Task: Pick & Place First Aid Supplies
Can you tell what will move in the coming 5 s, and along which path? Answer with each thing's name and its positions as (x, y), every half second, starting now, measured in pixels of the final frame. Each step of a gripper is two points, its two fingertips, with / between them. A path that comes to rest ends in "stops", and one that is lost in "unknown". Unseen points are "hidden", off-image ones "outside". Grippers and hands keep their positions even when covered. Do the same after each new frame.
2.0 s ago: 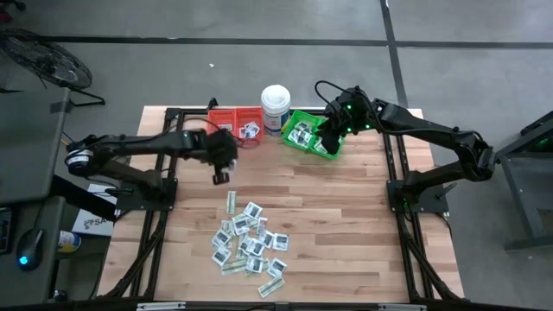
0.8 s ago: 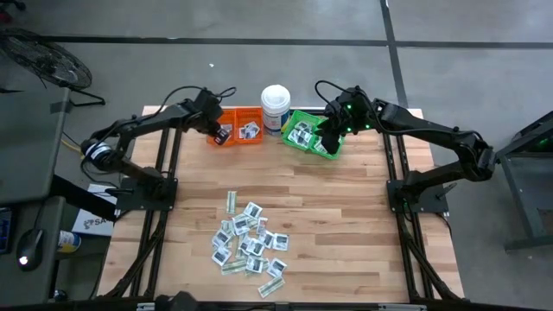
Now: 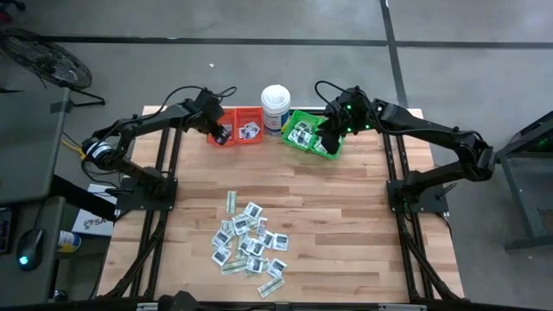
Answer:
long wrapped bandage: (232, 202) (232, 202) (232, 202) (232, 202) (232, 202) (232, 202) (232, 202) (233, 202) (241, 202) (239, 195) (250, 157)
robot's left gripper: (218, 127)/(223, 131) (220, 127)/(223, 132) (231, 148)/(232, 156) (228, 171)/(227, 180) (231, 187)/(228, 197) (234, 185)/(231, 195) (233, 189)/(231, 199) (235, 197)/(233, 202) (234, 199)/(234, 199) (236, 187)/(236, 187) (254, 150)/(254, 150)
robot's right gripper: (315, 133)/(317, 128) (315, 133)/(318, 128) (315, 133)/(318, 128) (315, 133)/(318, 128) (315, 133)/(318, 128) (315, 133)/(318, 128) (315, 133)/(318, 128) (315, 134)/(318, 129) (316, 134)/(318, 129) (315, 137)/(317, 132) (303, 145)/(303, 139)

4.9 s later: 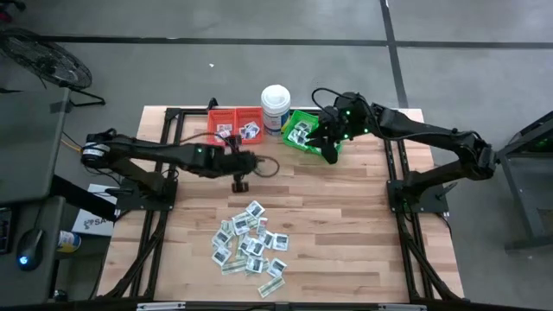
long wrapped bandage: (245, 164) (266, 132) (274, 124) (275, 125) (276, 125) (276, 126) (293, 122) (322, 121) (330, 130) (327, 136) (328, 137)
robot's left gripper: (251, 161)/(251, 161) (264, 124)/(264, 124) (268, 117)/(268, 117) (269, 118)/(269, 118) (269, 118)/(269, 118) (269, 118)/(269, 118) (258, 108)/(264, 119) (237, 106)/(244, 118) (235, 108)/(242, 121) stops
robot's right gripper: (305, 143)/(306, 137) (294, 142)/(294, 134) (288, 135)/(289, 120) (279, 136)/(280, 124) (280, 131)/(280, 127) (280, 128)/(280, 128) (291, 120)/(291, 120) (330, 126)/(330, 126) (335, 141)/(335, 141) (335, 140)/(335, 140) (334, 140)/(337, 136)

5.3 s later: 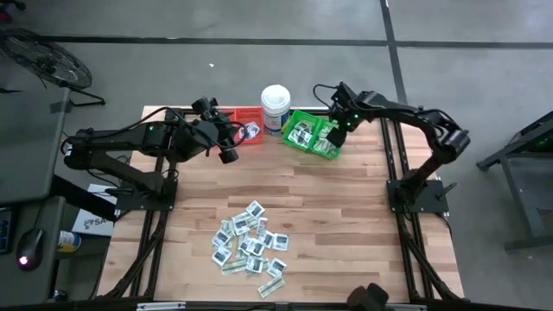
square white and grey packet: (221, 238) (221, 238) (221, 238) (221, 238) (221, 238) (222, 237) (222, 237) (223, 237) (223, 239) (227, 230) (238, 197)
robot's left gripper: (234, 112)/(240, 125) (233, 128)/(238, 140) (235, 167)/(239, 178) (223, 207)/(224, 218) (225, 224)/(226, 234) (220, 228)/(221, 237) (219, 230)/(220, 239) (223, 232)/(224, 241) (222, 234)/(222, 235) (223, 237)/(223, 237) (231, 207)/(231, 207)
robot's right gripper: (333, 137)/(339, 130) (337, 134)/(343, 125) (340, 129)/(345, 121) (340, 129)/(346, 121) (340, 130)/(345, 121) (340, 131)/(345, 122) (340, 131)/(345, 122) (340, 131)/(345, 122) (340, 131)/(345, 122) (340, 131)/(345, 122) (335, 131)/(339, 123)

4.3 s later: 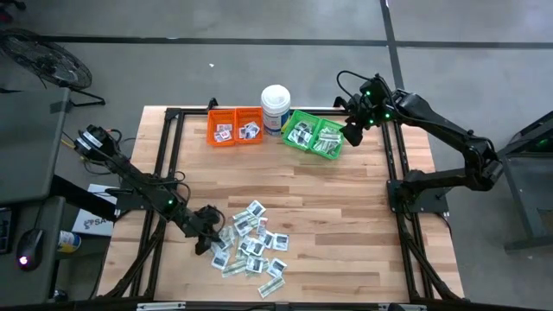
square white and grey packet: (222, 243) (233, 210) (244, 177) (259, 151) (275, 129) (278, 131) (278, 132) (279, 134) (294, 128) (306, 122) (307, 123)
robot's left gripper: (221, 240)/(221, 240) (226, 224)/(226, 224) (236, 177)/(236, 177) (261, 139)/(261, 139) (273, 127)/(273, 127) (275, 129)/(275, 129) (276, 130)/(276, 130) (275, 129)/(276, 131) (268, 122)/(274, 134) (242, 119)/(247, 131) (218, 114)/(223, 126)
robot's right gripper: (340, 131)/(345, 122) (339, 131)/(343, 122) (327, 132)/(329, 123) (307, 146)/(306, 134) (294, 145)/(294, 133) (280, 147)/(279, 136) (279, 138)/(279, 135) (279, 139)/(279, 139) (292, 133)/(292, 133) (312, 122)/(312, 122) (306, 124)/(306, 124)

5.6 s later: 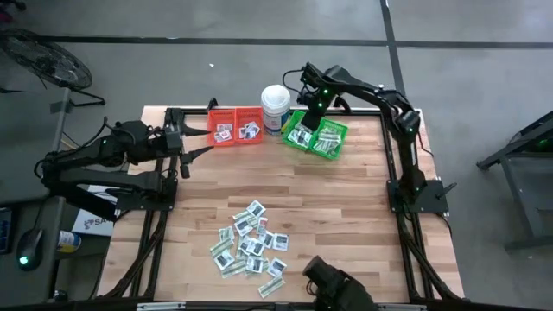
robot's left gripper: (212, 132)/(215, 145) (208, 135)/(210, 148) (212, 136)/(214, 149) (221, 152)/(221, 164) (231, 161)/(232, 173) (238, 199)/(239, 209) (232, 218)/(237, 225) (230, 221)/(236, 226) (233, 222)/(239, 226) (237, 224)/(243, 228) (242, 229)/(246, 232)
robot's right gripper: (308, 126)/(308, 126) (308, 130)/(309, 128) (313, 119)/(316, 114) (326, 114)/(329, 108) (330, 136)/(332, 130) (331, 176)/(331, 169) (328, 193)/(328, 186) stops

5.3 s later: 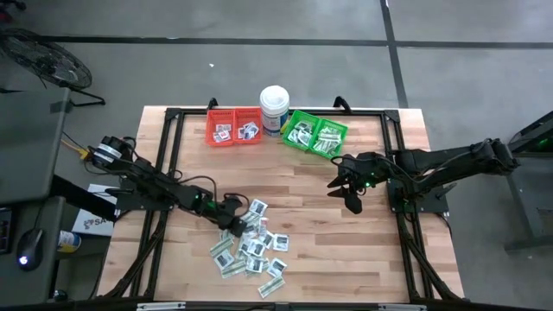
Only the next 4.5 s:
square white and grey packet: (250, 224) (254, 222) (260, 215) (274, 194) (277, 187) (277, 187) (277, 187) (279, 181) (287, 168) (291, 161)
robot's left gripper: (243, 230)/(244, 231) (247, 230)/(247, 230) (256, 216)/(256, 216) (269, 192)/(269, 192) (270, 186)/(270, 186) (270, 186)/(270, 186) (270, 186)/(270, 187) (270, 186)/(270, 186) (268, 179)/(270, 185) (238, 142)/(244, 155)
robot's right gripper: (327, 194)/(327, 187) (328, 196)/(328, 189) (324, 194)/(323, 187) (302, 196)/(301, 189) (297, 188)/(296, 180) (286, 192)/(283, 179) (280, 189)/(279, 183) (279, 185)/(279, 185) (281, 183)/(281, 182) (302, 146)/(302, 146)

